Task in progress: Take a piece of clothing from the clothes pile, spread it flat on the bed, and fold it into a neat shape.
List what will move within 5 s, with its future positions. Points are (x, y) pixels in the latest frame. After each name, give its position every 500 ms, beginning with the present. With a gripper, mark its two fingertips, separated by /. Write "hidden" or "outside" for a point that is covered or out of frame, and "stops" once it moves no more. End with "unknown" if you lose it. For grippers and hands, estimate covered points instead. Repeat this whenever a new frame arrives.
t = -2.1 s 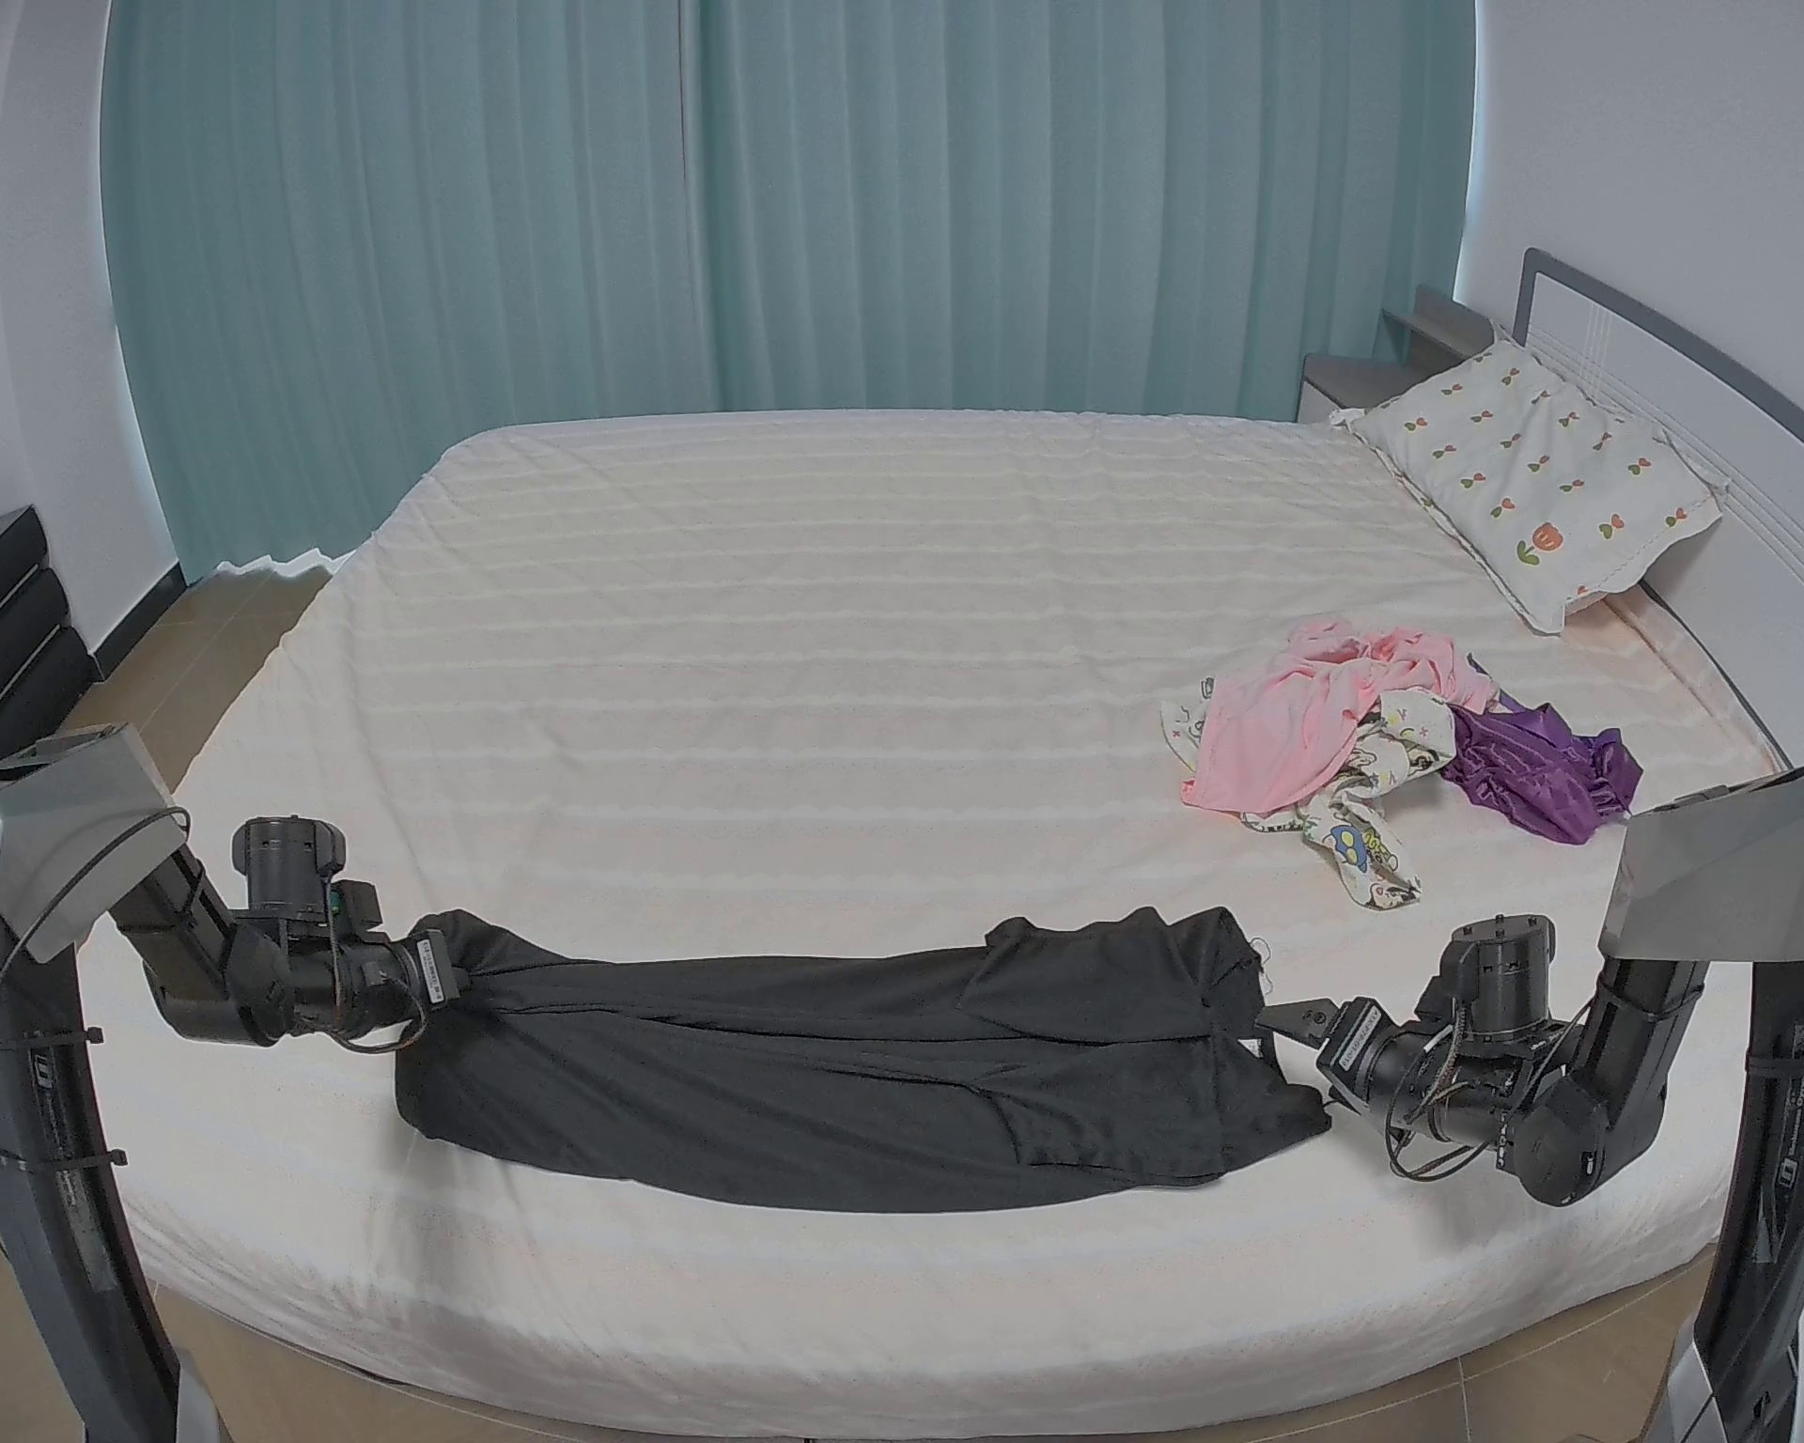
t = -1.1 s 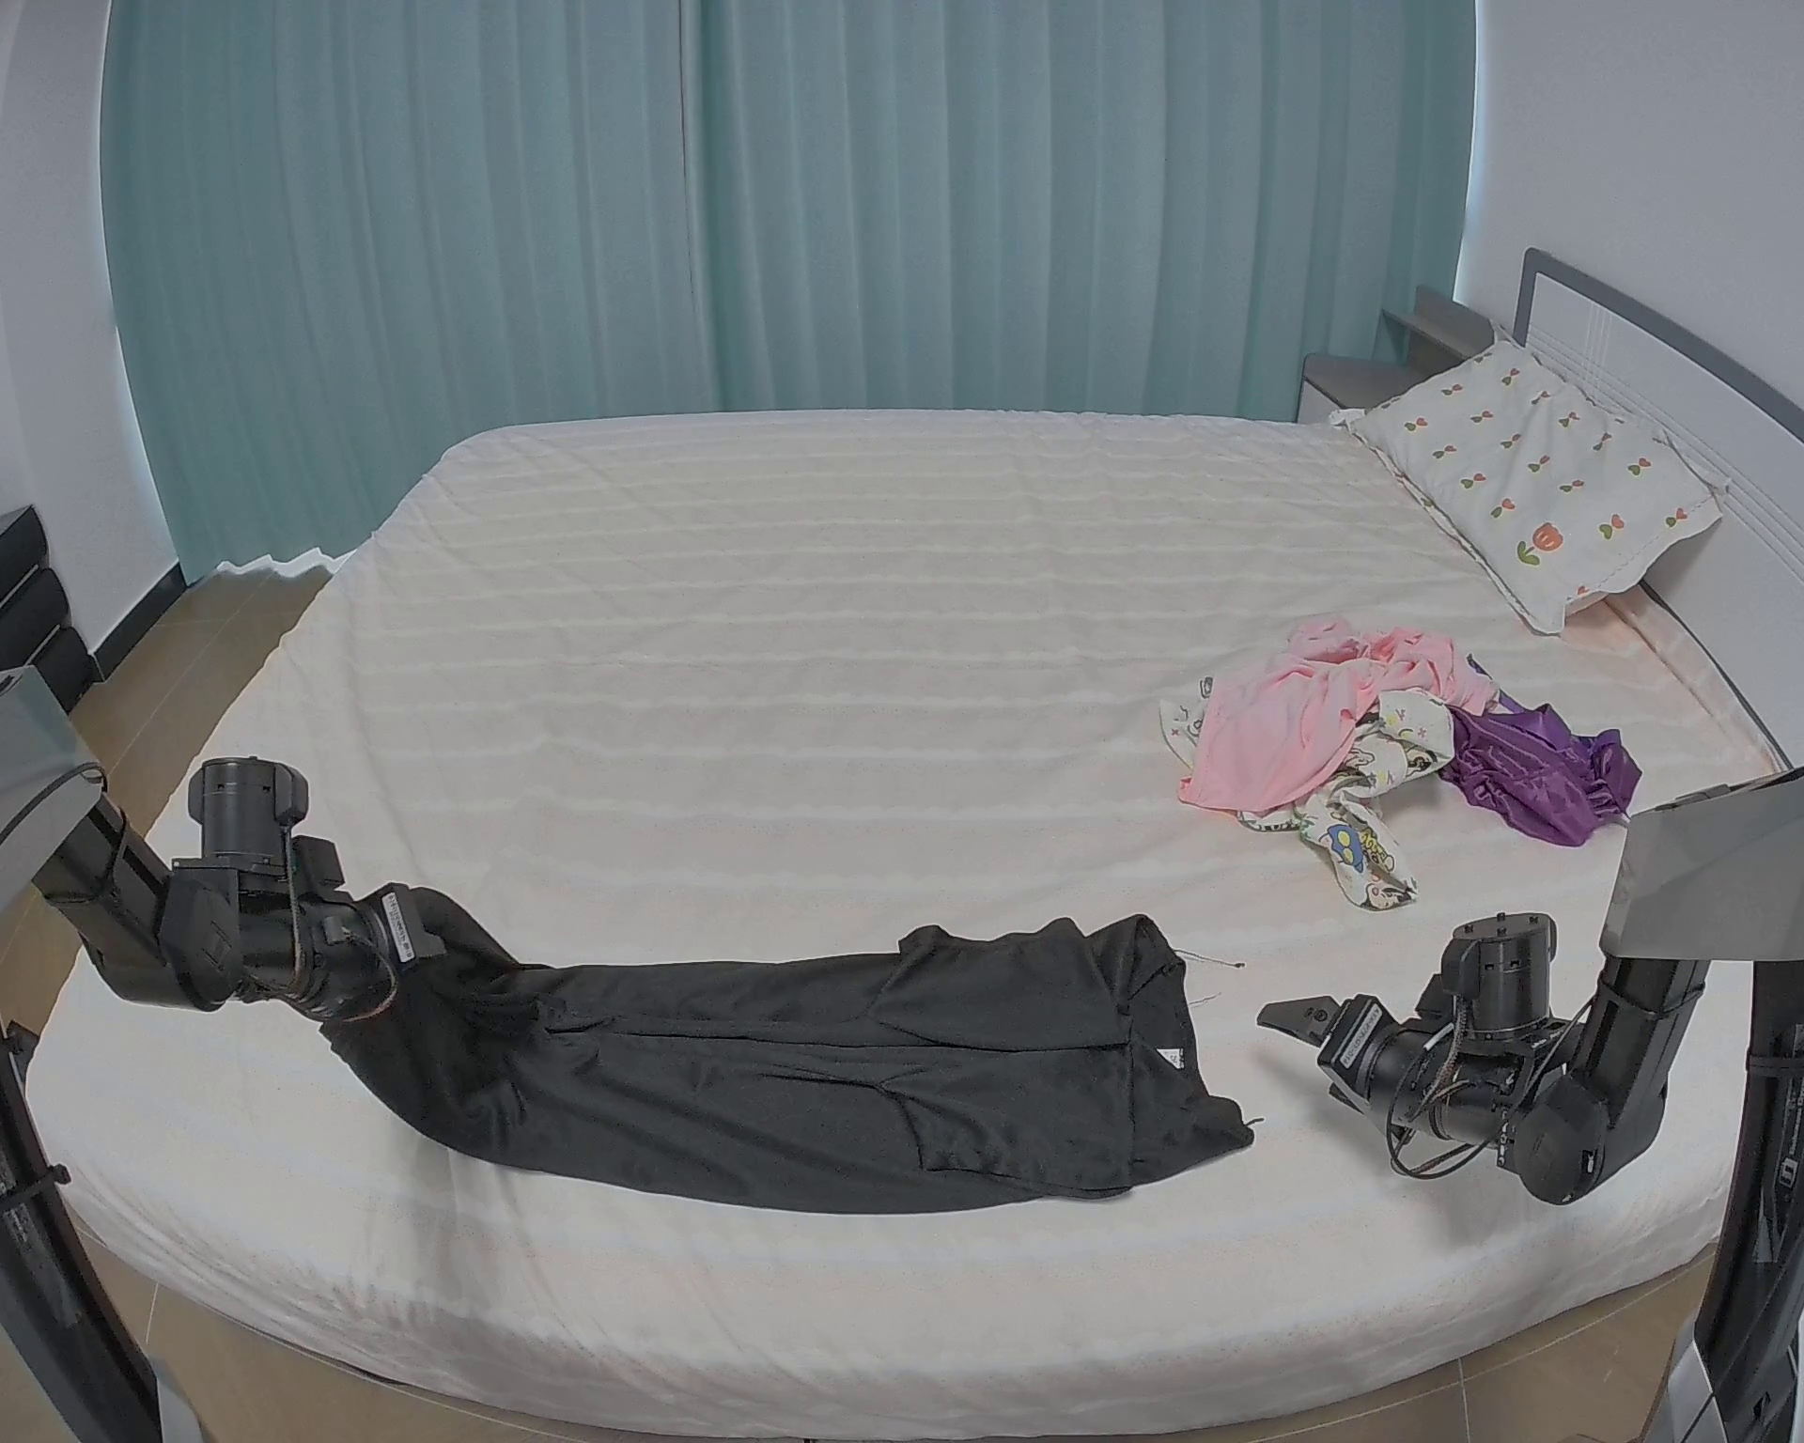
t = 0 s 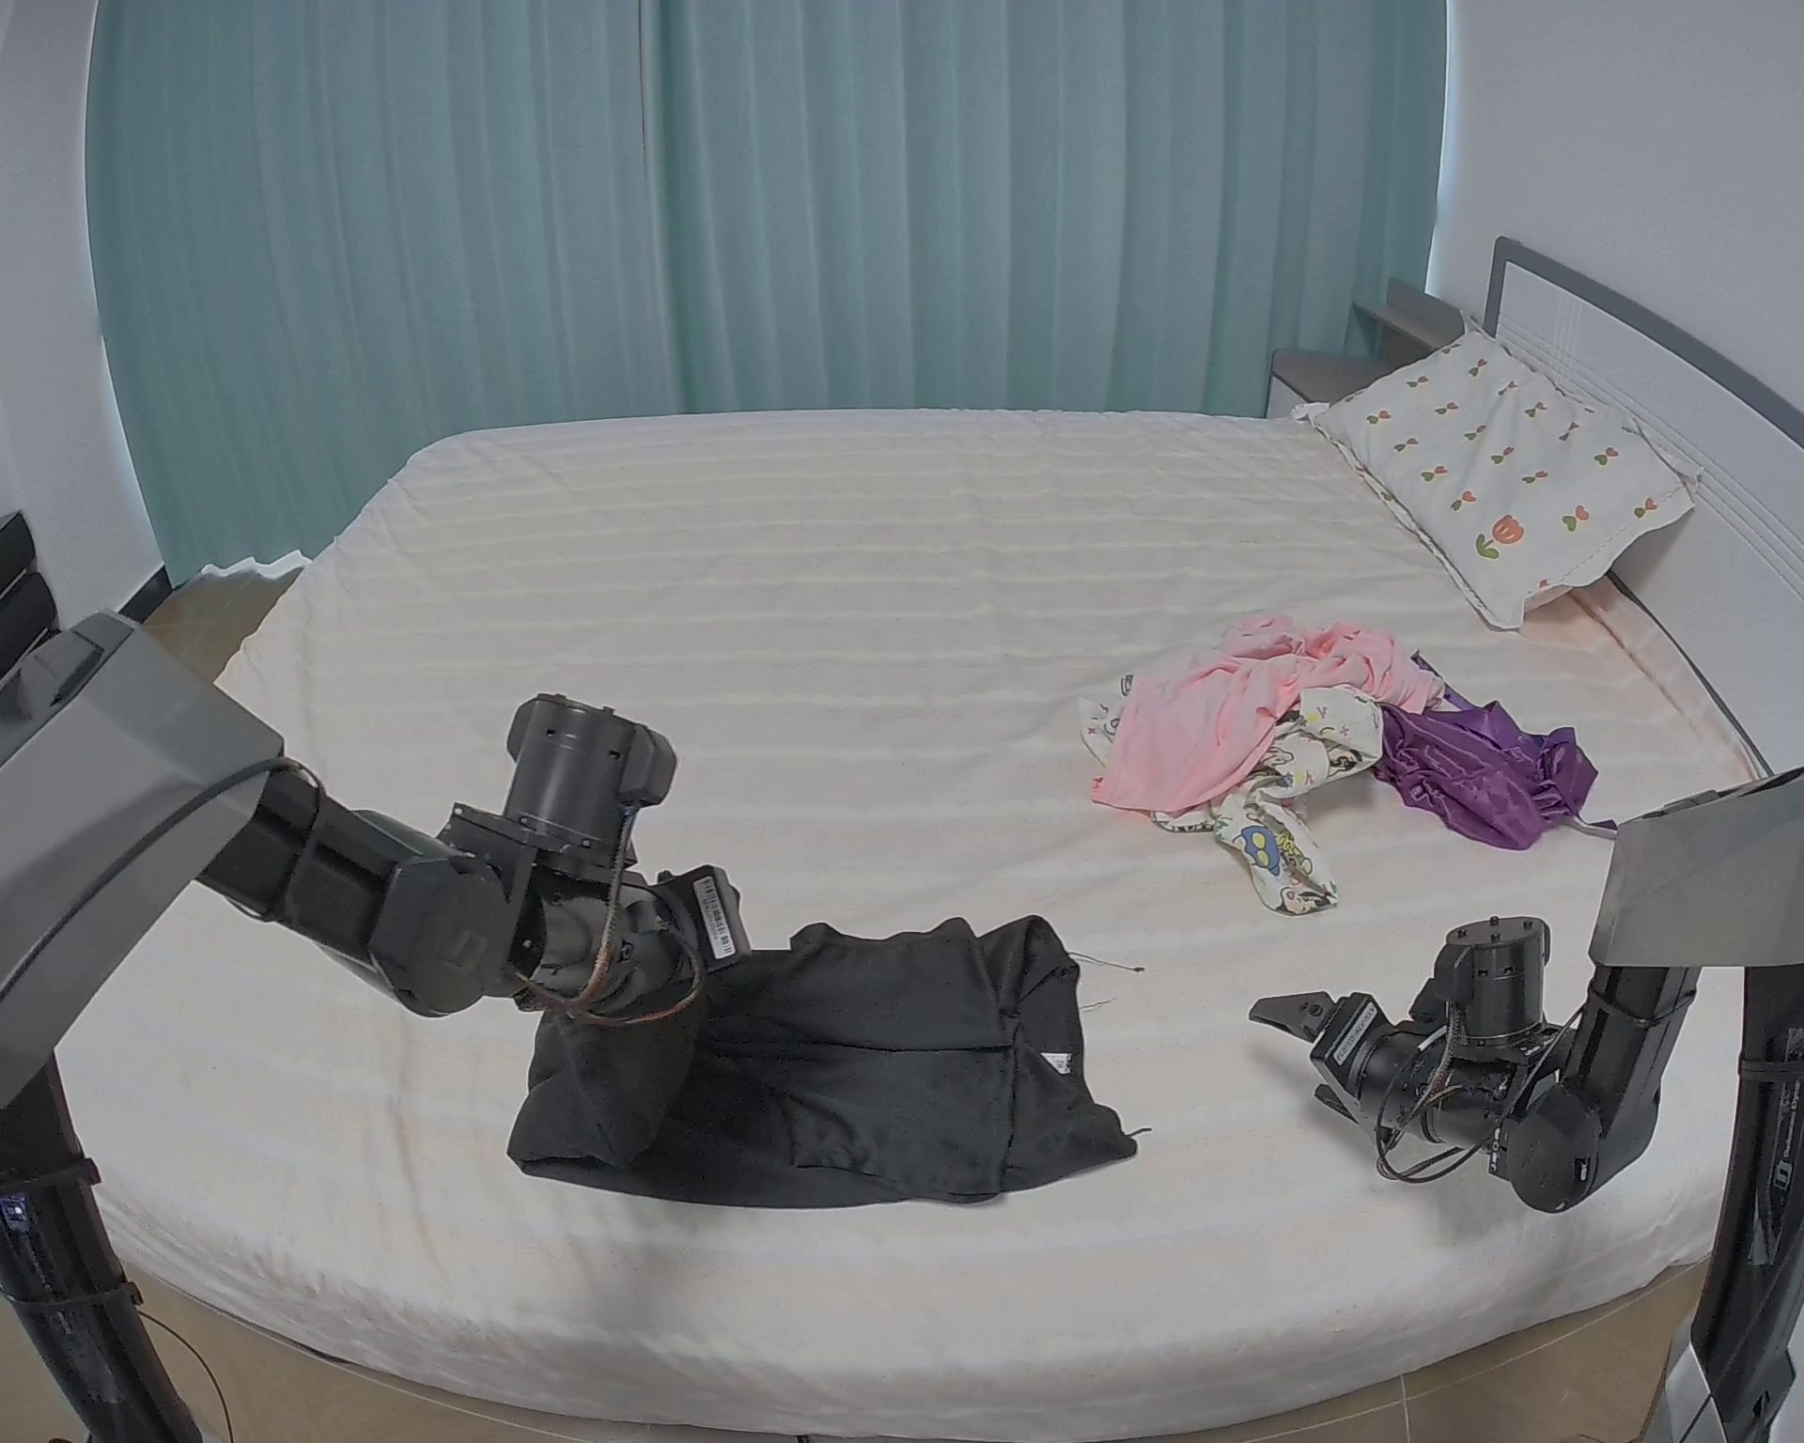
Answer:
black trousers: (809, 1068) (730, 1074) (685, 1079) (693, 1079) (701, 1079) (709, 1050) (710, 1033) (791, 1034) (882, 1042) (969, 1052) (989, 1054)
robot's left gripper: (706, 953)/(719, 948) (808, 971)/(821, 966) (825, 978)/(837, 973) (787, 1005)/(882, 965) (767, 1035)/(892, 953) (690, 1109)/(793, 1013) (615, 1103)/(693, 993) (539, 1073)/(600, 970) stops
robot's right gripper: (1259, 1007)/(1320, 1086) (1257, 1009)/(1319, 1088) (1256, 1011)/(1317, 1088) (1256, 1013)/(1317, 1090) (1252, 1016)/(1314, 1092) (1233, 1030)/(1299, 1104) (1216, 1037)/(1287, 1108) (1165, 1041)/(1266, 1085) (996, 1015)/(1129, 1023) (989, 1026)/(1120, 1019) (1092, 1044)/(1100, 1044)

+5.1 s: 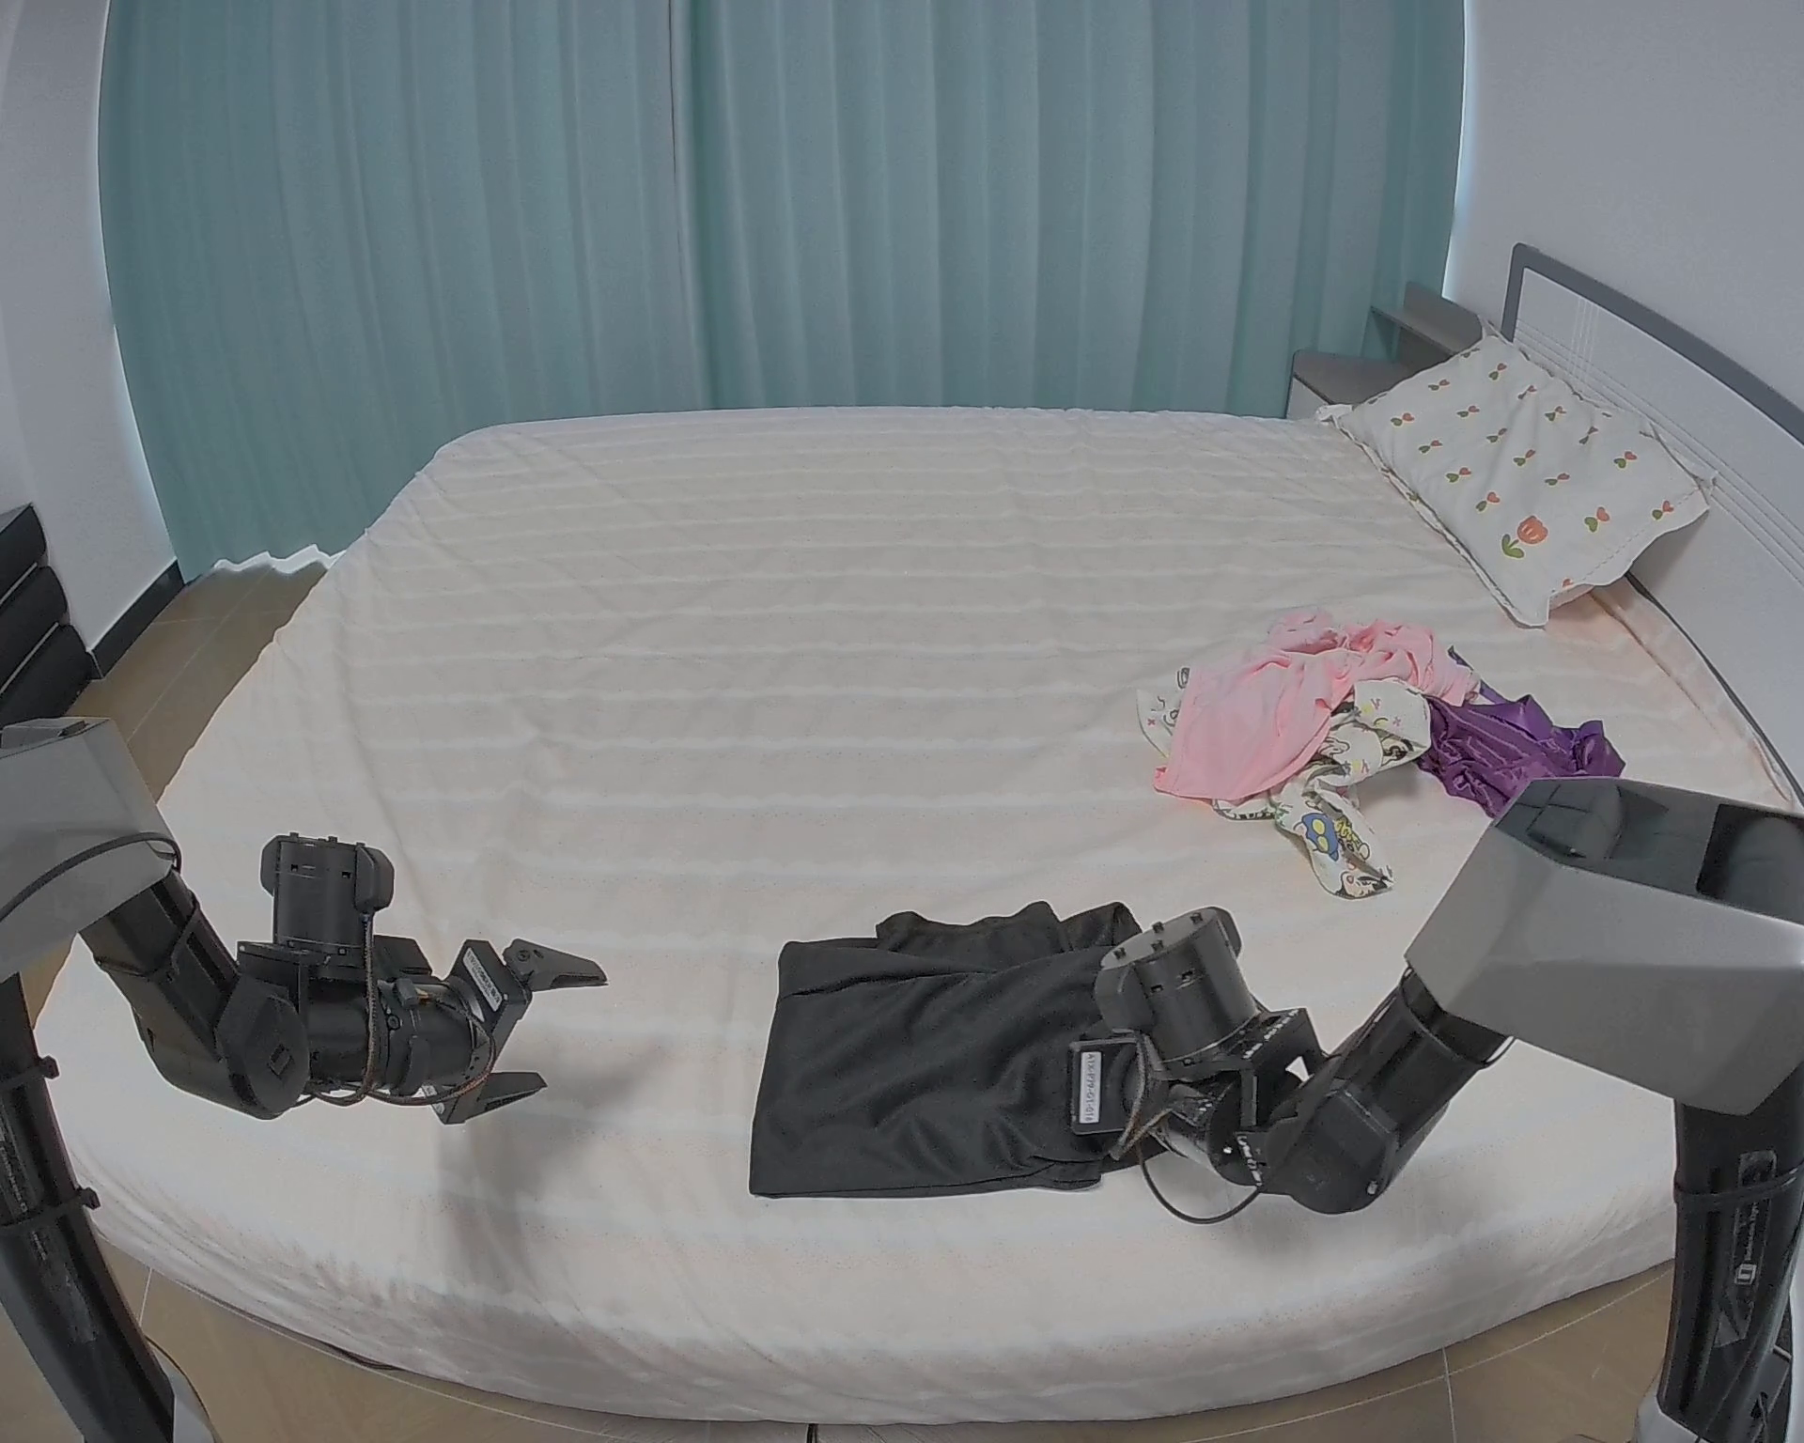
robot's right gripper: (1111, 1051)/(1119, 1051) (1243, 1105)/(1251, 1106) (1217, 1082)/(1337, 1096) (1220, 917)/(1323, 961) (1151, 932)/(1220, 978) (1194, 900)/(1199, 904) (1189, 875)/(1208, 897) (1194, 906)/(1272, 972) (1211, 1013)/(1274, 1046) (1259, 1061)/(1263, 1063) (1243, 1065)/(1311, 1091)

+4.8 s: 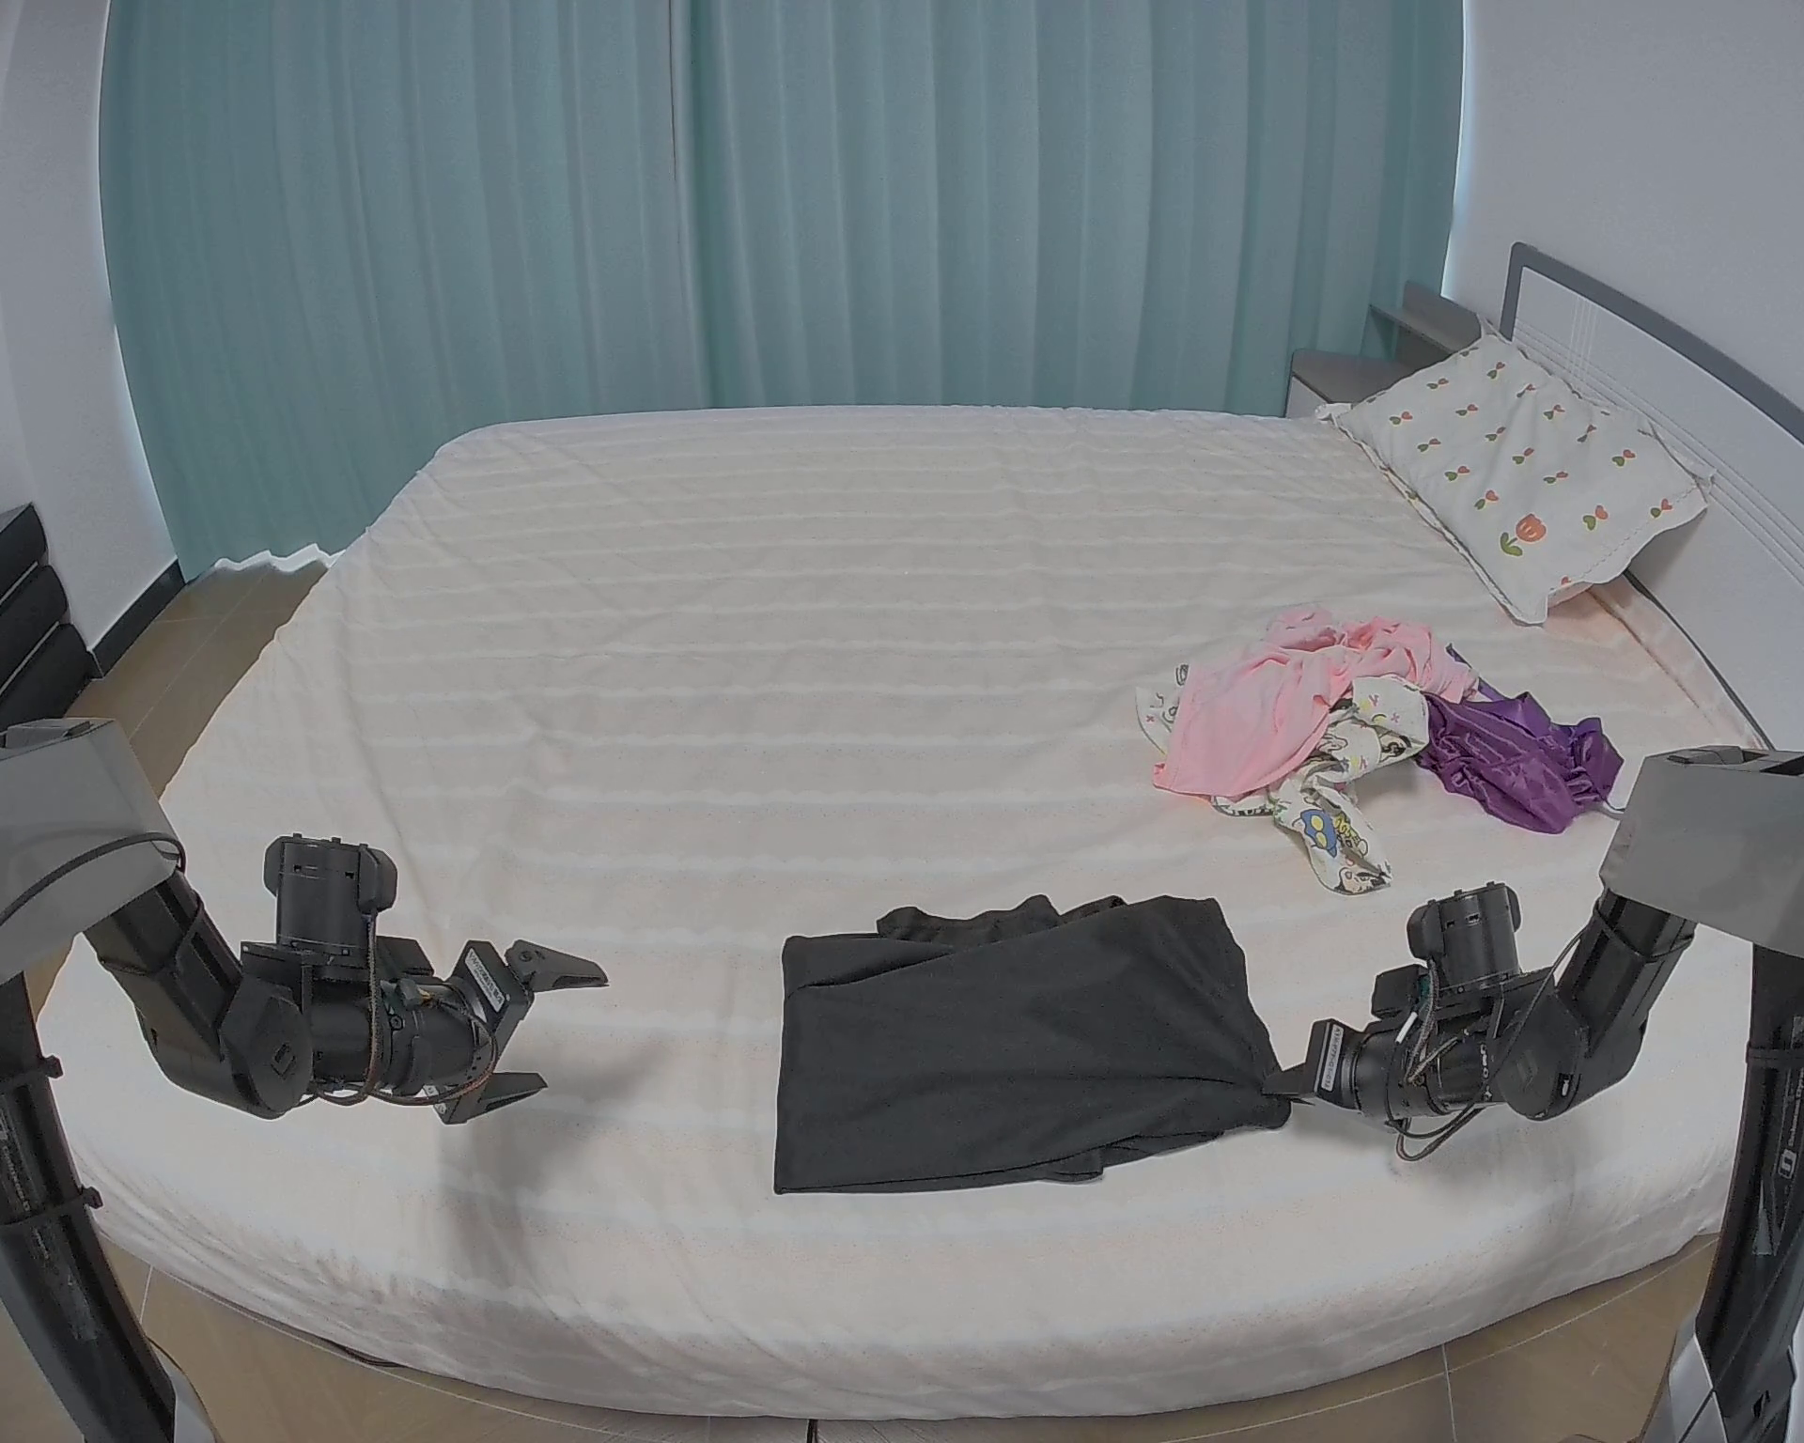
black trousers: (1020, 1043) (1020, 1043) (1020, 1043) (1020, 1040) (1026, 1040) (1026, 1040) (1020, 1040) (910, 1040) (874, 1060) stops
robot's left gripper: (541, 1079)/(601, 978) (541, 1079)/(601, 978) (538, 1081)/(599, 980) (538, 1083)/(599, 982) (538, 1083)/(599, 982) (538, 1083)/(599, 983) (541, 1084)/(603, 984) (587, 1064)/(670, 974) (613, 1053)/(716, 1002) (632, 1068)/(733, 1020) (651, 1076)/(749, 1028)
robot's right gripper: (1268, 1083)/(1278, 1087) (1232, 965)/(1309, 1021) (1174, 882)/(1245, 949) (1205, 894)/(1209, 898) (1223, 890)/(1230, 898) (1235, 884)/(1299, 963) (1284, 934)/(1334, 1030) (1276, 965)/(1327, 1059) (1265, 983)/(1317, 1074) stops

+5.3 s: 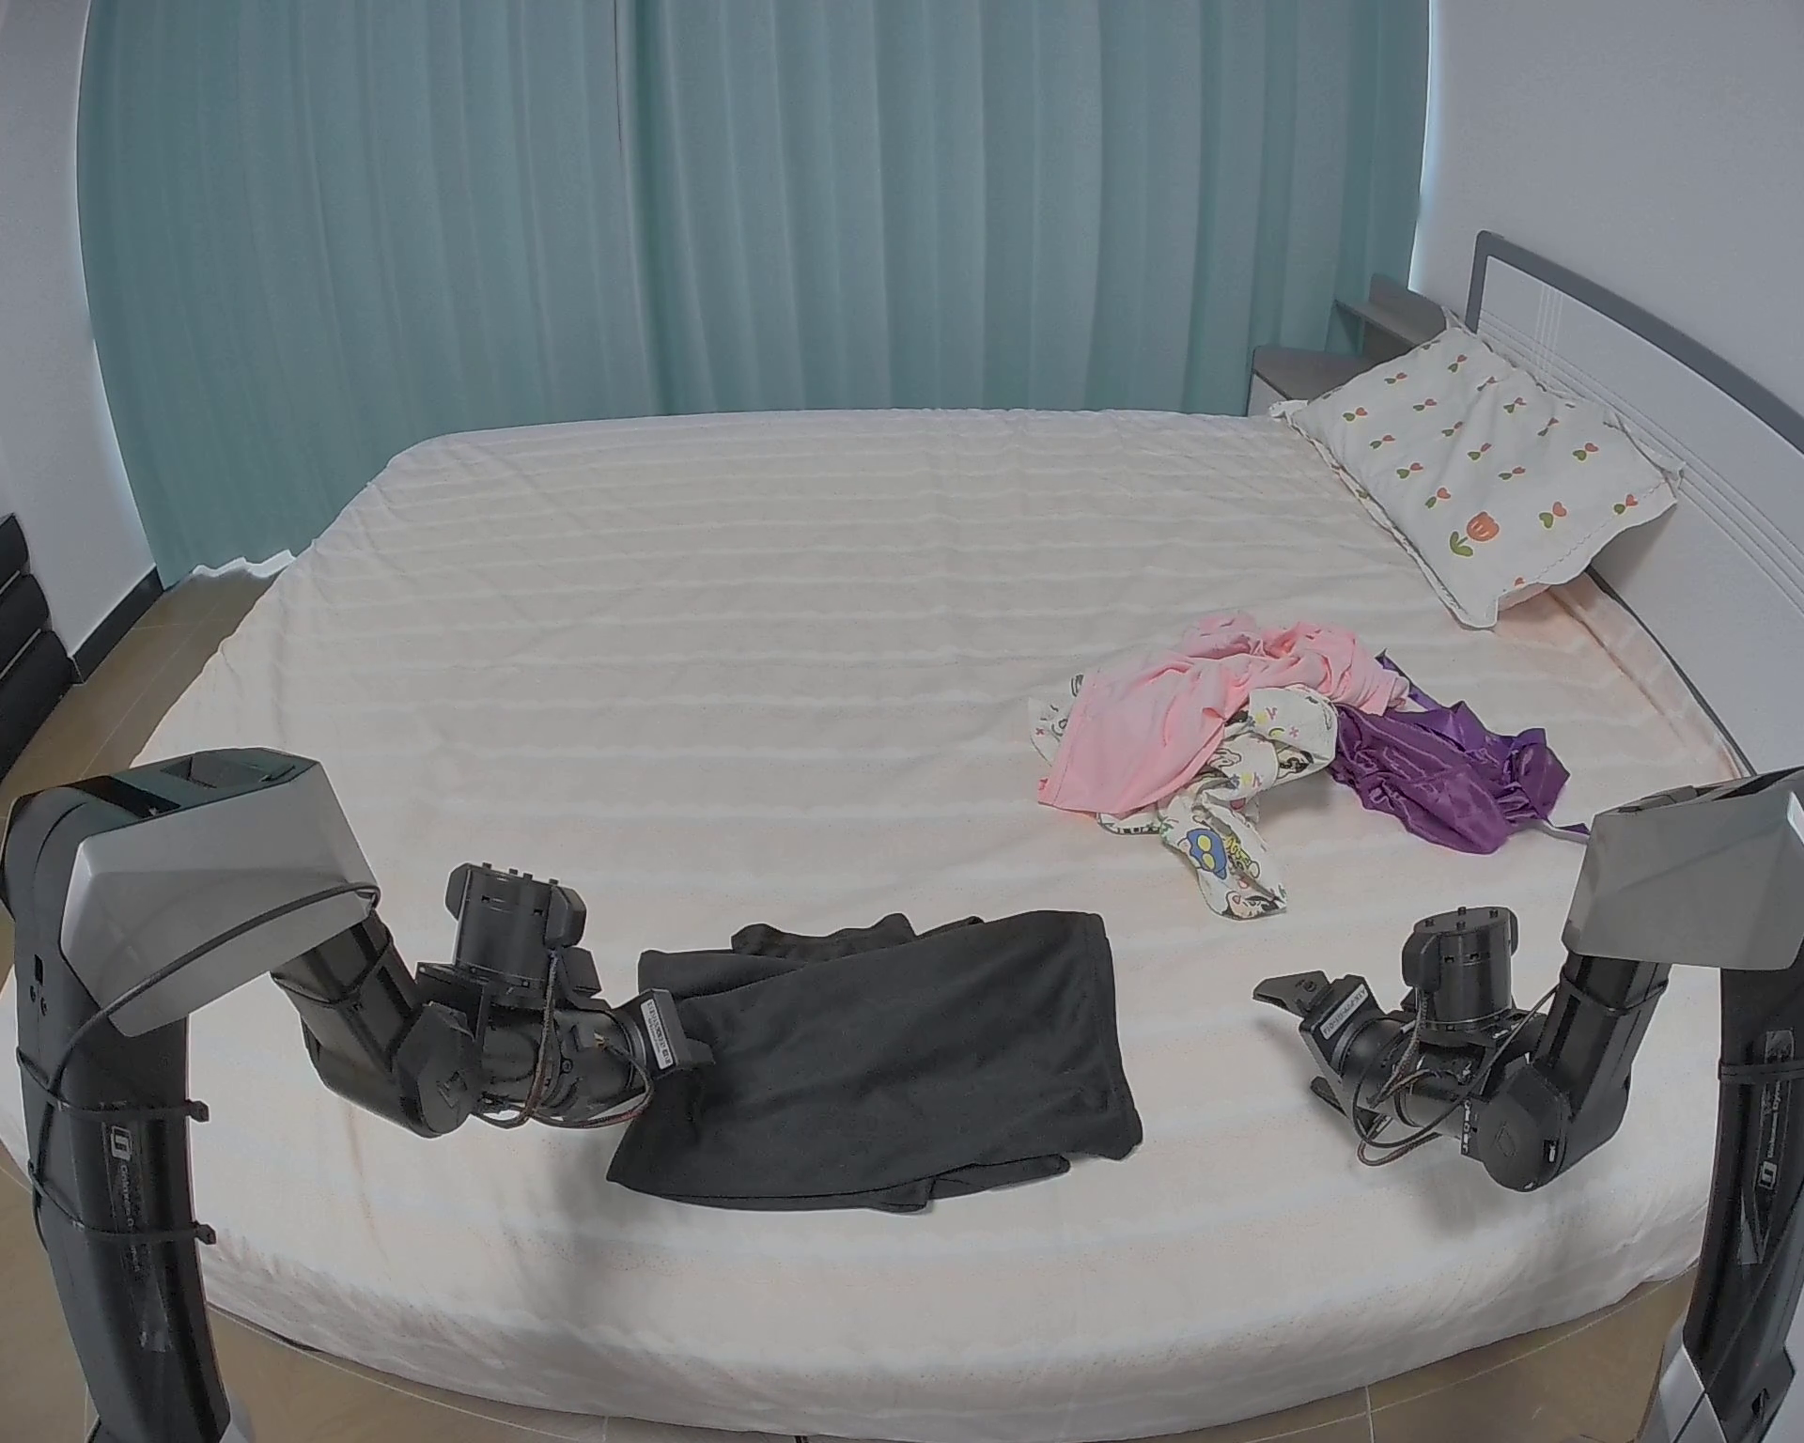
black trousers: (874, 1062) (872, 1062) (867, 1065) (857, 1071) (846, 1080) (835, 1089) (826, 1096) (826, 1096) (894, 1098) (947, 1108) (956, 1115)
robot's left gripper: (693, 1061)/(709, 1053) (686, 1076)/(694, 1072) (671, 1060)/(679, 1056) (644, 1051)/(652, 1047) (618, 1053)/(626, 1049) (609, 1064)/(617, 1059) (550, 1116)/(642, 1057) (522, 1108)/(603, 1035) (508, 1106)/(584, 1029) stops
robot's right gripper: (1263, 989)/(1316, 1079) (1263, 990)/(1316, 1080) (1264, 988)/(1316, 1079) (1263, 989)/(1316, 1080) (1263, 989)/(1316, 1080) (1263, 989)/(1316, 1080) (1263, 989)/(1316, 1080) (1263, 989)/(1315, 1080) (1241, 979)/(1300, 1060) (1144, 1134)/(1222, 1164) (1169, 1192)/(1194, 1195)

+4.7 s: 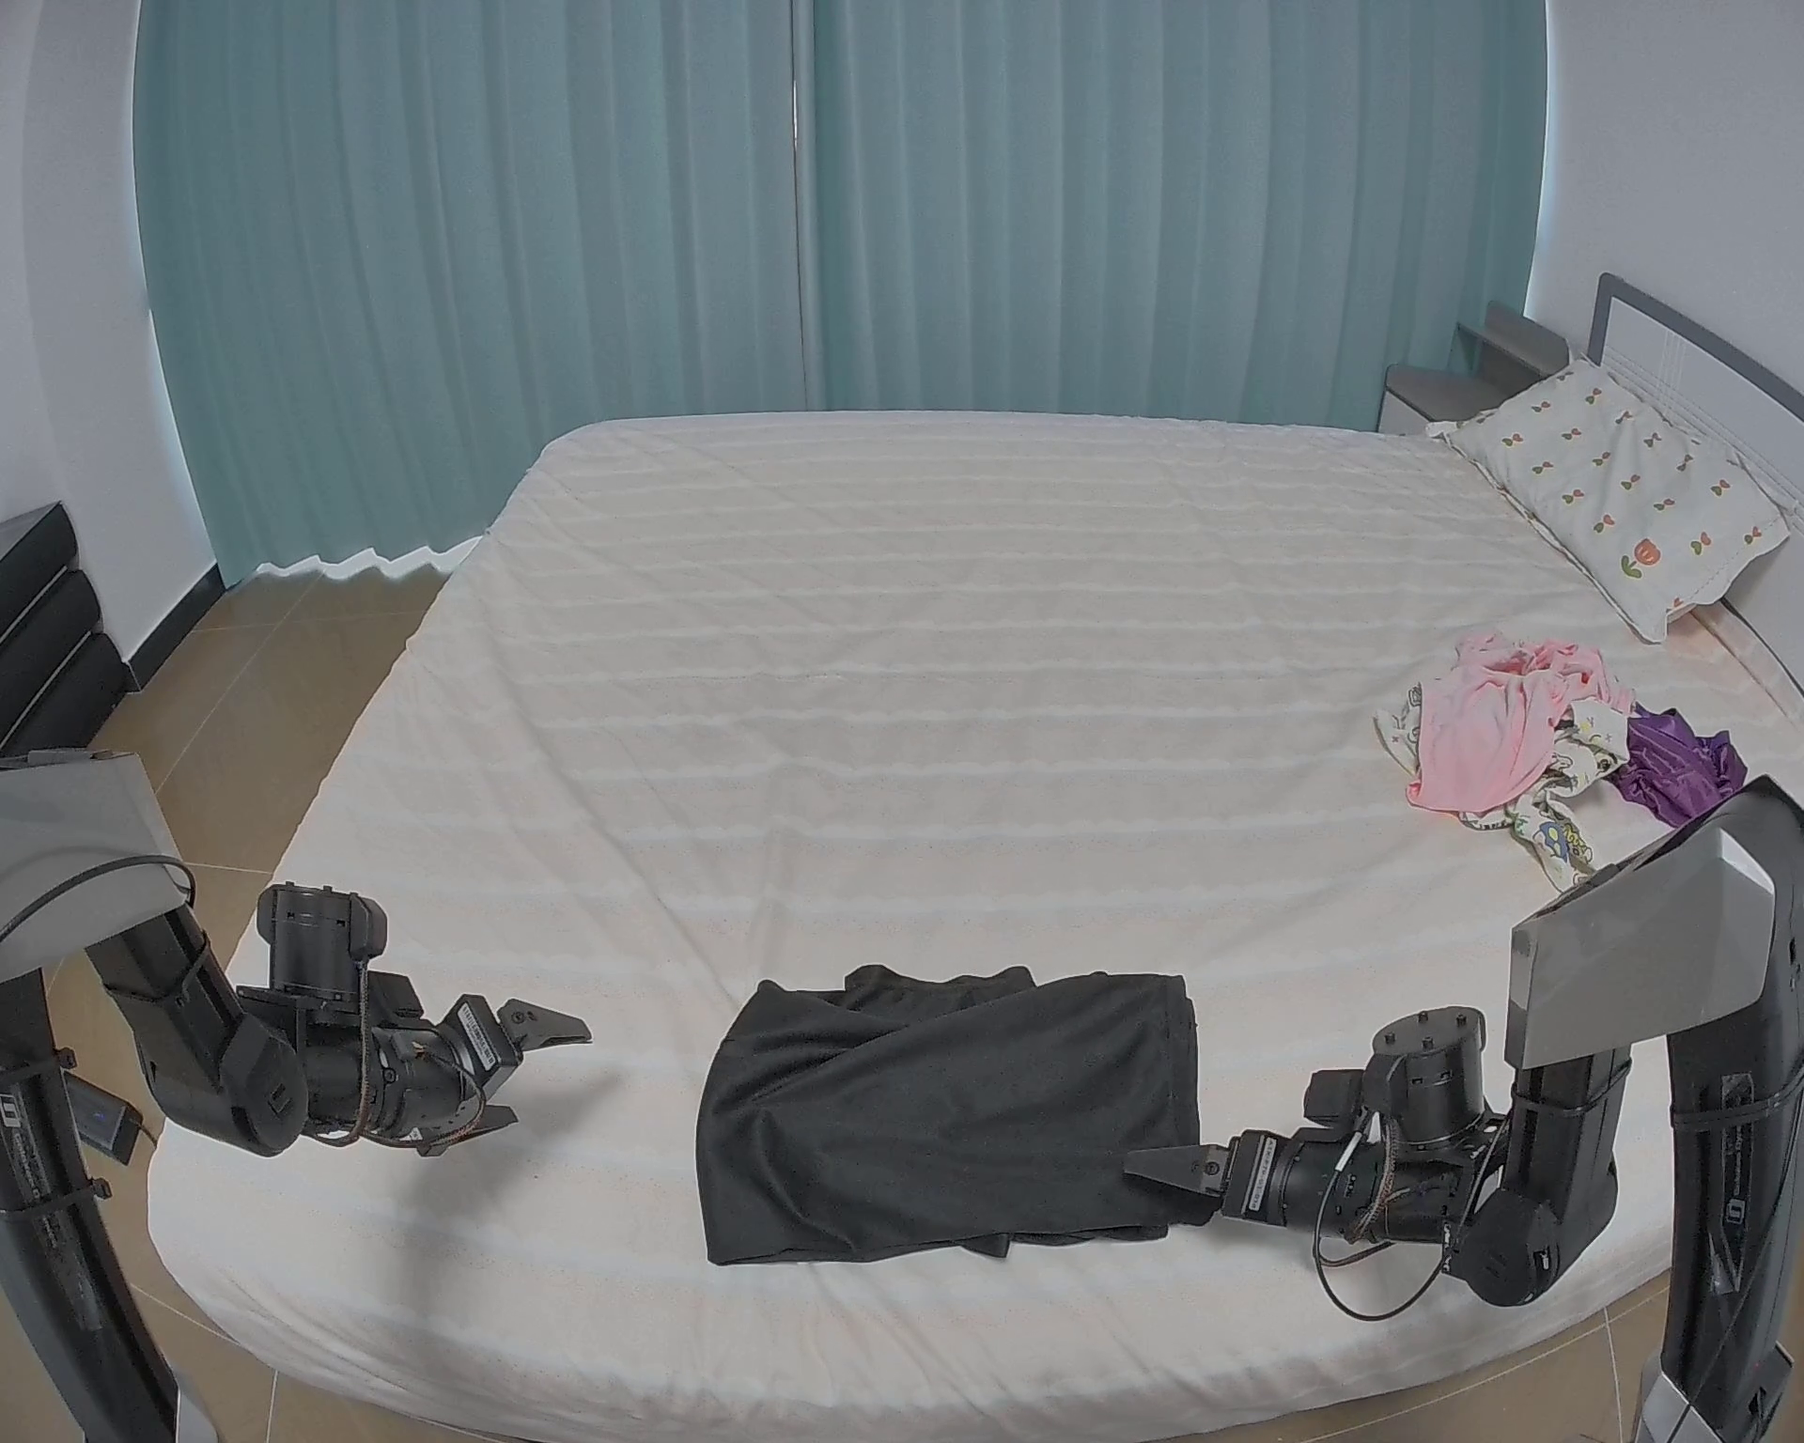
robot's left gripper: (512, 1112)/(585, 1033) (512, 1112)/(584, 1033) (512, 1112)/(584, 1033) (512, 1112)/(584, 1033) (512, 1113)/(584, 1034) (525, 1058)/(592, 970) (636, 1017)/(725, 953) (695, 1013)/(787, 956) (727, 1026)/(822, 971) (779, 1022)/(789, 1017) (752, 1010)/(758, 1007)
robot's right gripper: (1132, 1156)/(1214, 1179) (1196, 1214)/(1201, 1215) (1192, 1230)/(1256, 1230) (1188, 1037)/(1262, 1074) (1133, 976)/(1187, 1017) (1162, 968)/(1166, 972) (1166, 973)/(1169, 977) (1164, 977)/(1168, 981) (1164, 977)/(1167, 981) (1164, 979)/(1168, 983) (1179, 977)/(1182, 981)

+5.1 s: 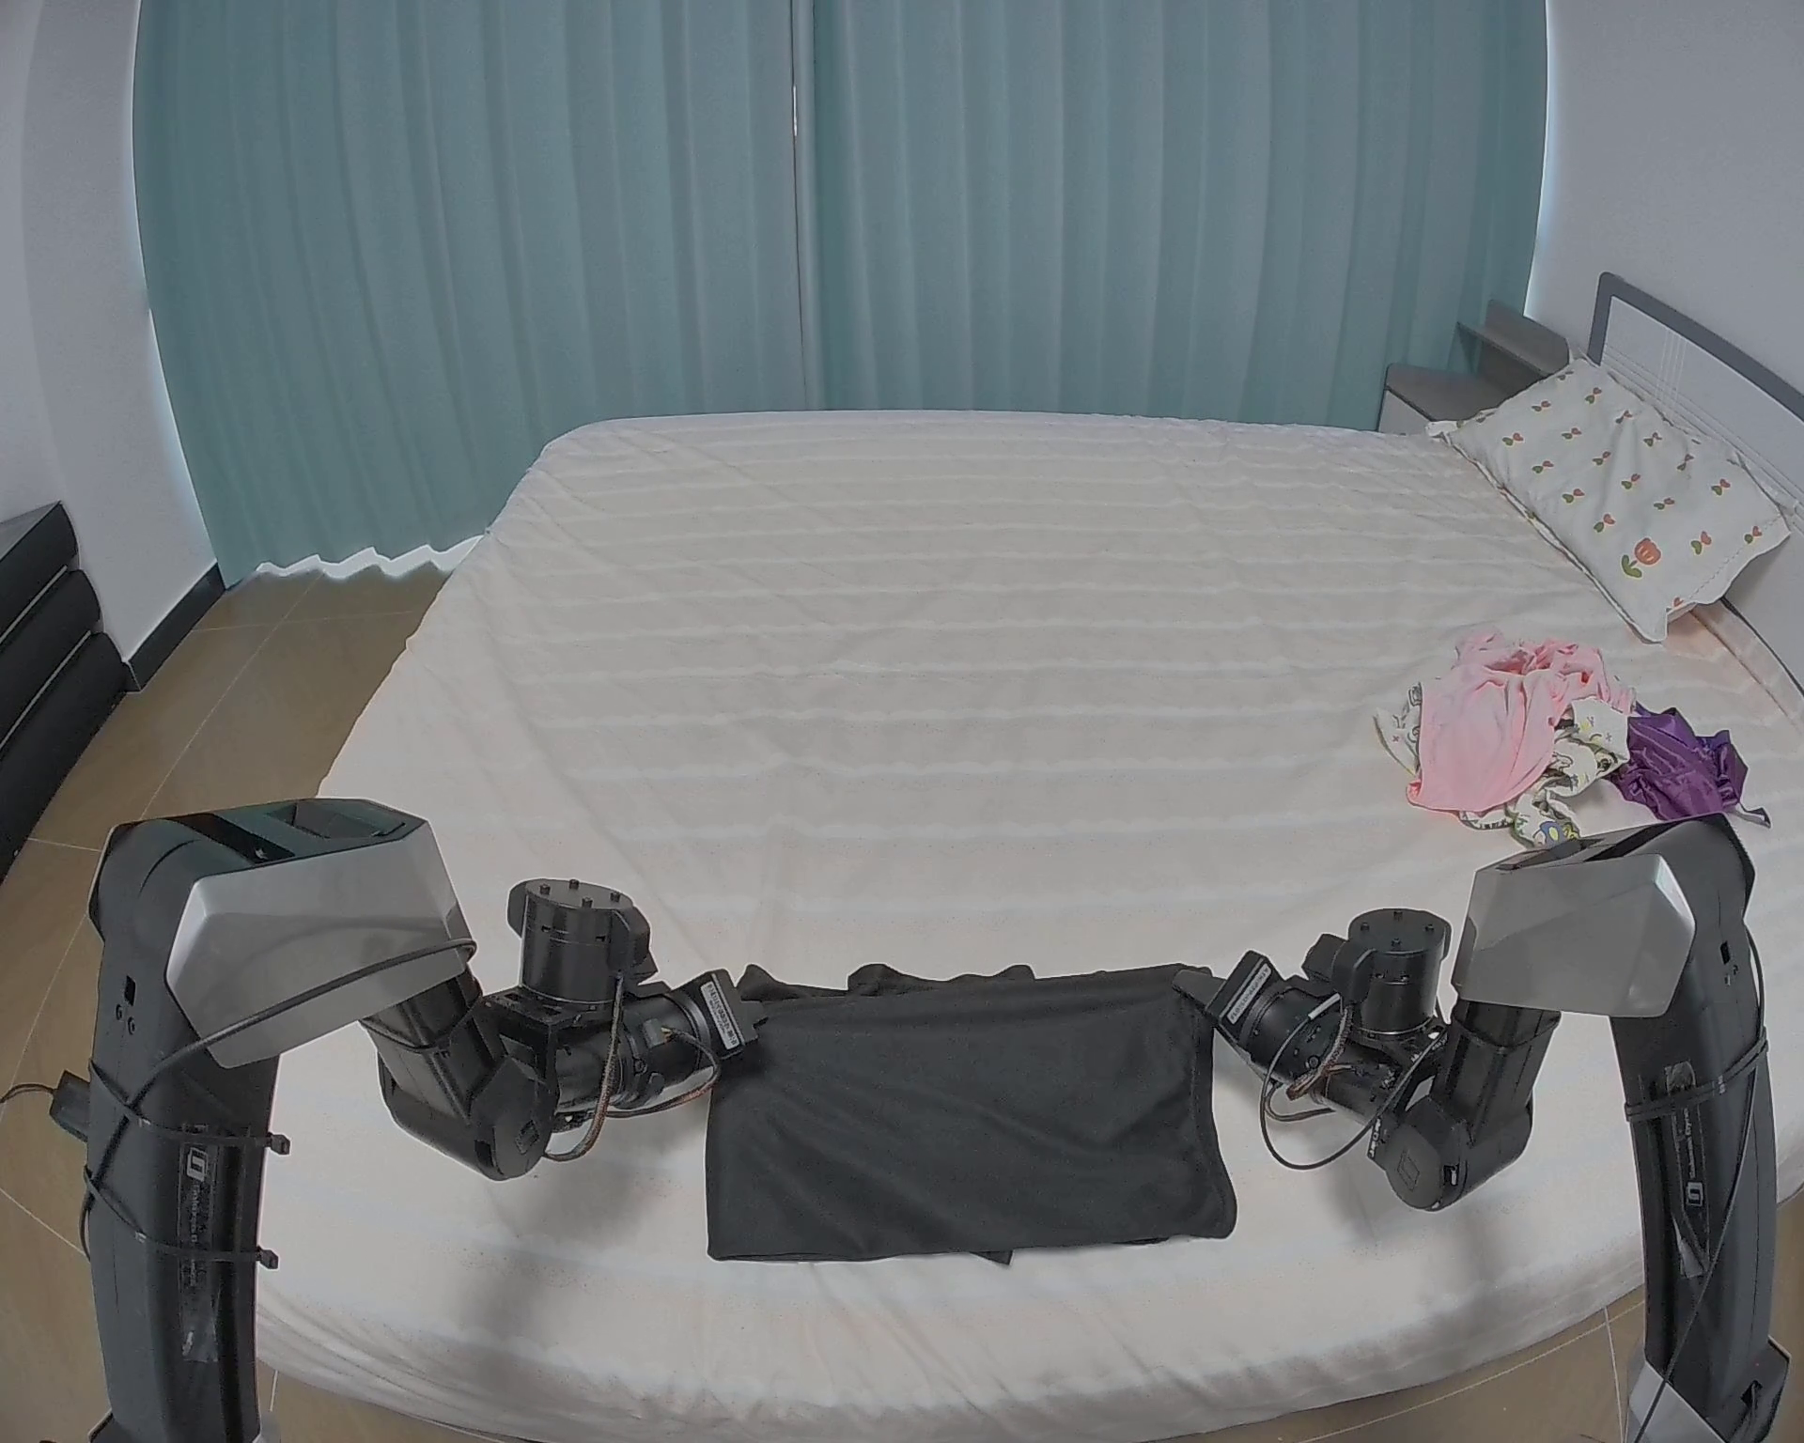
robot's left gripper: (746, 1011)/(753, 1008) (743, 1012)/(750, 1009) (704, 1032)/(792, 988) (715, 1004)/(800, 947) (744, 972)/(749, 969) (729, 963)/(734, 960) (714, 964)/(734, 947) (645, 953)/(725, 877) (513, 855)/(595, 764) (343, 901)/(416, 811) (162, 1006)/(225, 946)
robot's right gripper: (1184, 976)/(1187, 980) (1183, 968)/(1187, 972) (1152, 949)/(1208, 1003) (1154, 944)/(1212, 1003) (1155, 945)/(1213, 1004) (1155, 947)/(1214, 1006) (1156, 944)/(1215, 1004) (1193, 895)/(1251, 959) (1348, 778)/(1416, 845) (1559, 853)/(1632, 899) (1715, 1044)/(1771, 1067)

